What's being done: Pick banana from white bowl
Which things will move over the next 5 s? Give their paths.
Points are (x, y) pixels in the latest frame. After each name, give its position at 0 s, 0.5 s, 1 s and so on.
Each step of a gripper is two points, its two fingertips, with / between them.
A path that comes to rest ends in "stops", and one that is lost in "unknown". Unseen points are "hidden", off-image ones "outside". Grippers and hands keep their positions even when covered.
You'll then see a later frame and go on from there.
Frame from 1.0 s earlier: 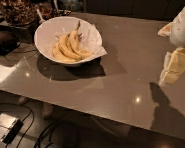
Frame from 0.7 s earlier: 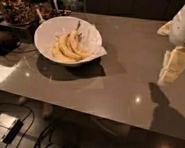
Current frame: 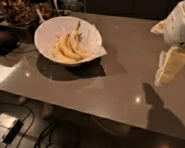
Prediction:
robot gripper: (158, 85)/(152, 31) (148, 81)/(148, 31) (130, 71)/(139, 30) (124, 69)/(136, 29) (110, 68)/(121, 28) (100, 66)/(108, 27) (96, 66)/(104, 27) (81, 62)/(91, 26) (73, 58)/(84, 25) (72, 55)/(86, 27) (71, 51)/(87, 29)

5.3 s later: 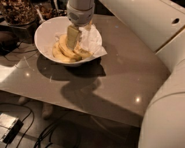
spotted yellow banana: (77, 46) (77, 46) (77, 46) (77, 46) (77, 46) (77, 46) (77, 45) (77, 43) (78, 41) (79, 40) (85, 40)
robot gripper: (70, 49)/(88, 30) (72, 49)/(86, 34) (73, 48)/(84, 38) (73, 49)/(85, 39) (73, 51)/(85, 41) (74, 53)/(85, 44) (75, 53)/(84, 46) (77, 51)/(82, 45) (77, 49)/(83, 43) (79, 49)/(84, 43) (85, 50)/(90, 43)

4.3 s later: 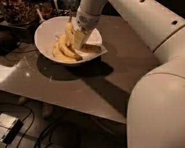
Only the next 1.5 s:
spotted yellow banana: (77, 40) (83, 40) (89, 41) (93, 41)
robot gripper: (77, 49)/(82, 42) (83, 50)/(88, 43) (89, 51)/(94, 44) (93, 52)/(97, 44)

